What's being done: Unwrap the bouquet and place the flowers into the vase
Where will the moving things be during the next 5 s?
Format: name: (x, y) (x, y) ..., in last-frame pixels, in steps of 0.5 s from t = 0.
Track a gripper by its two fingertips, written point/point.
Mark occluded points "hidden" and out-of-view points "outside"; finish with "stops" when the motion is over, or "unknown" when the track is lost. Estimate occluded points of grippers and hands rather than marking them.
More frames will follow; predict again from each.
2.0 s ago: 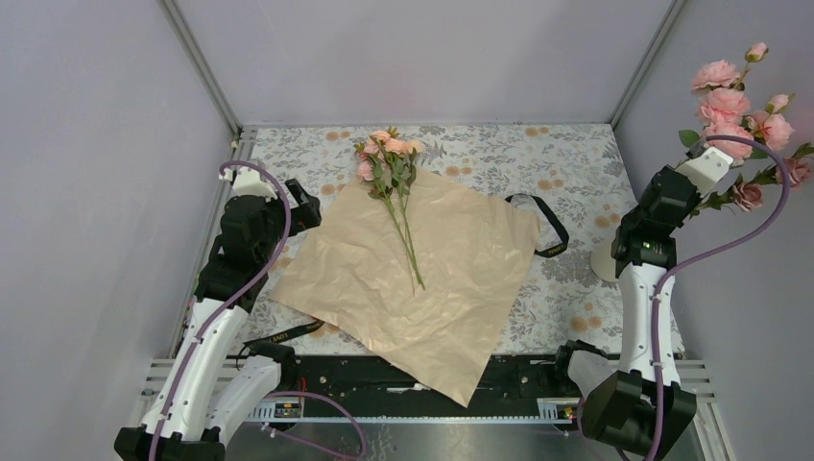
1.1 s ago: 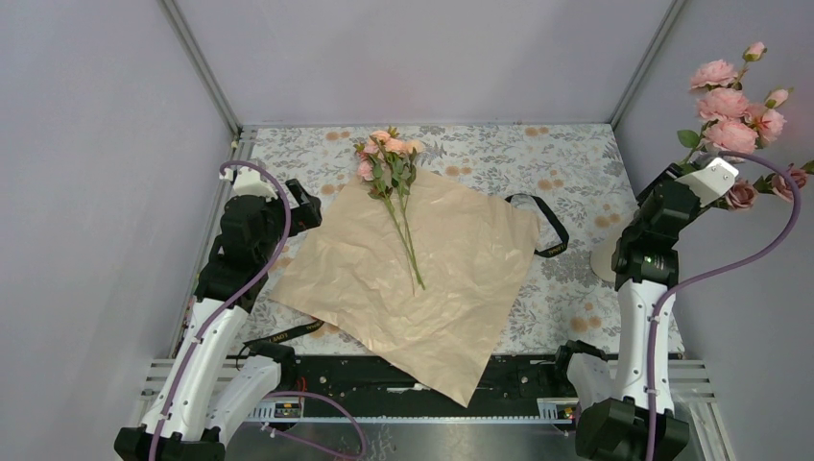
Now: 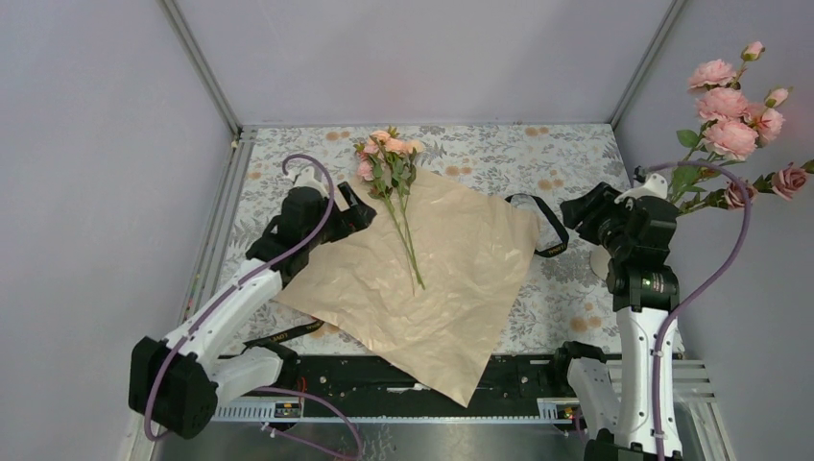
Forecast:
cream rose stem: (407, 195) (407, 195) (407, 195) (407, 195) (408, 195) (411, 195) (413, 196) (428, 192) (443, 188) (453, 189) (460, 196)
robot's left gripper: (345, 223)/(373, 211) (381, 244)/(401, 235) (401, 226)/(416, 222) (403, 229)/(411, 228) (404, 232)/(408, 231) (406, 232)/(407, 232) (410, 221)/(411, 221) (414, 202)/(415, 202) (424, 226)/(424, 226) (427, 245)/(428, 245) (431, 256)/(432, 257)
robot's right gripper: (563, 203)/(580, 211) (550, 211)/(562, 216) (546, 216)/(556, 221) (545, 217)/(555, 222) (545, 218)/(554, 222) (545, 217)/(555, 222) (545, 217)/(554, 221) (515, 207)/(525, 211) (434, 211)/(443, 209) (438, 196)/(447, 195) (450, 187)/(456, 187)

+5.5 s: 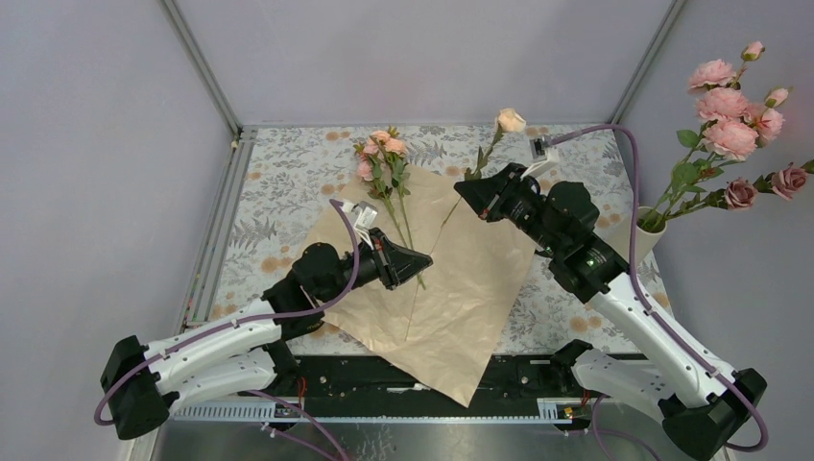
cream rose stem: (466, 202) (536, 181) (605, 152) (663, 126) (720, 99) (718, 108) (728, 97) (729, 106) (730, 115) (720, 133) (702, 160)
robot's left gripper: (431, 258)/(432, 259) (387, 221)/(414, 235) (297, 202)/(336, 199) (266, 208)/(307, 201) stops
robot's right gripper: (457, 183)/(457, 183) (509, 178)/(509, 178) (589, 157)/(589, 157) (675, 105)/(675, 105) (718, 89)/(718, 89) (711, 103)/(711, 103) (722, 88)/(722, 88) (736, 74)/(736, 74) (736, 94)/(736, 94) (727, 115)/(727, 115) (696, 148)/(696, 148)

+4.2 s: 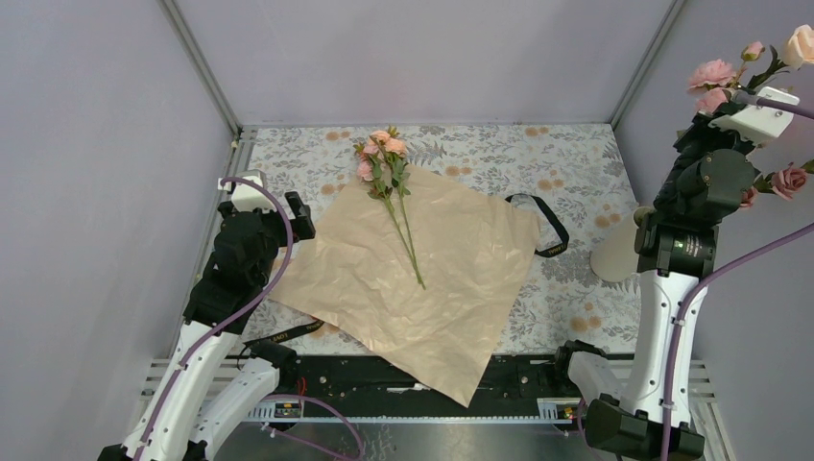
cream rose stem: (730, 120) (711, 146) (691, 173) (688, 188) (682, 190) (665, 172) (657, 163) stops
robot's left gripper: (265, 212)/(307, 206) (267, 212)/(309, 206) (268, 211)/(310, 206) (270, 212)/(312, 207) (270, 212)/(311, 206) (270, 212)/(311, 207) (277, 213)/(317, 208) (337, 226)/(363, 214) (385, 248)/(400, 238) (398, 247)/(408, 241) (404, 246)/(408, 243)
robot's right gripper: (730, 105)/(730, 105) (714, 130)/(714, 130) (685, 168)/(685, 168) (675, 188)/(675, 188) (668, 189)/(679, 196) (653, 189)/(676, 205) (616, 194)/(643, 208) (569, 203)/(589, 212) (561, 208)/(579, 217) stops

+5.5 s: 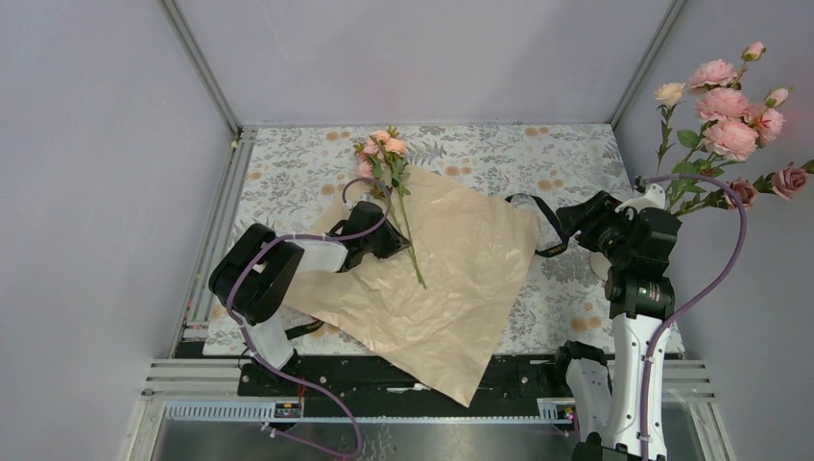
pink peony stem with bud: (387, 205) (387, 208) (375, 176) (393, 156) (432, 171) (435, 176) (435, 176) (447, 177) (483, 168) (568, 141) (654, 102)
robot's left gripper: (407, 244)/(410, 242) (407, 246)/(408, 245) (398, 223)/(398, 222) (403, 229)/(404, 229) (421, 260)/(421, 260) (423, 266)/(423, 267) (424, 268)/(424, 269) (421, 259)/(429, 270) (378, 234)/(402, 246) (302, 223)/(336, 219) (283, 226)/(319, 219)
robot's right gripper: (559, 209)/(576, 217) (559, 210)/(576, 218) (553, 212)/(569, 219) (482, 208)/(495, 210) (424, 217)/(429, 214) (423, 207)/(426, 204) (425, 202)/(425, 202) (427, 203)/(427, 203) (464, 206)/(464, 206) (561, 179)/(561, 179) (647, 135)/(647, 135)

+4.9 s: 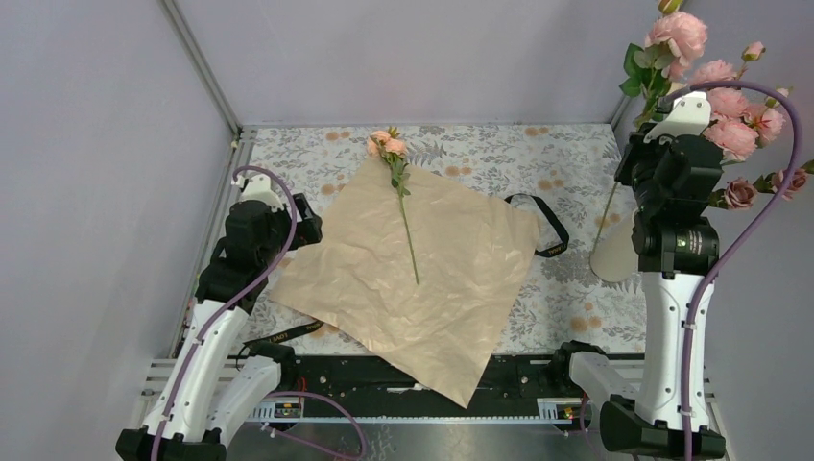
pink peony stem with bud: (640, 108) (686, 87) (688, 94) (689, 102) (689, 110) (679, 126) (669, 142) (666, 153) (664, 159) (661, 164) (659, 167)
robot's right gripper: (631, 145)/(631, 145) (680, 114)/(680, 114) (699, 100)/(699, 100) (687, 118)/(687, 118) (674, 142)/(674, 142) (666, 158)/(666, 158) (659, 171)/(659, 171) (655, 182)/(655, 182) (651, 184)/(660, 188) (642, 182)/(666, 191) (632, 187)/(663, 200)

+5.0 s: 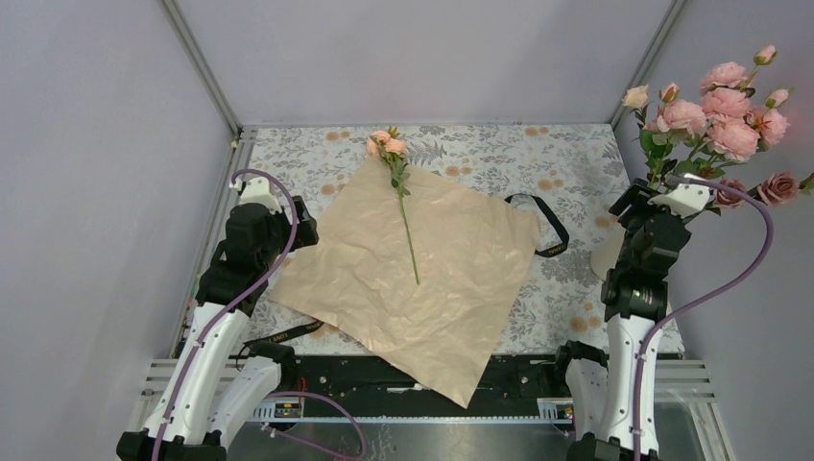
robot's left gripper: (277, 228)/(313, 220) (286, 232)/(320, 225) (353, 249)/(386, 246) (396, 247)/(423, 245) (409, 258)/(420, 257) (411, 259)/(418, 258) (413, 258)/(414, 258) (408, 251)/(409, 251) (403, 260)/(404, 260) stops
robot's right gripper: (634, 185)/(665, 198) (611, 192)/(638, 205) (556, 204)/(574, 213) (526, 213)/(544, 219) (526, 214)/(543, 220) (525, 215)/(542, 221) (525, 216)/(542, 222) (522, 217)/(540, 222) (481, 229)/(494, 233) (423, 238)/(436, 243) (400, 221)/(412, 226)

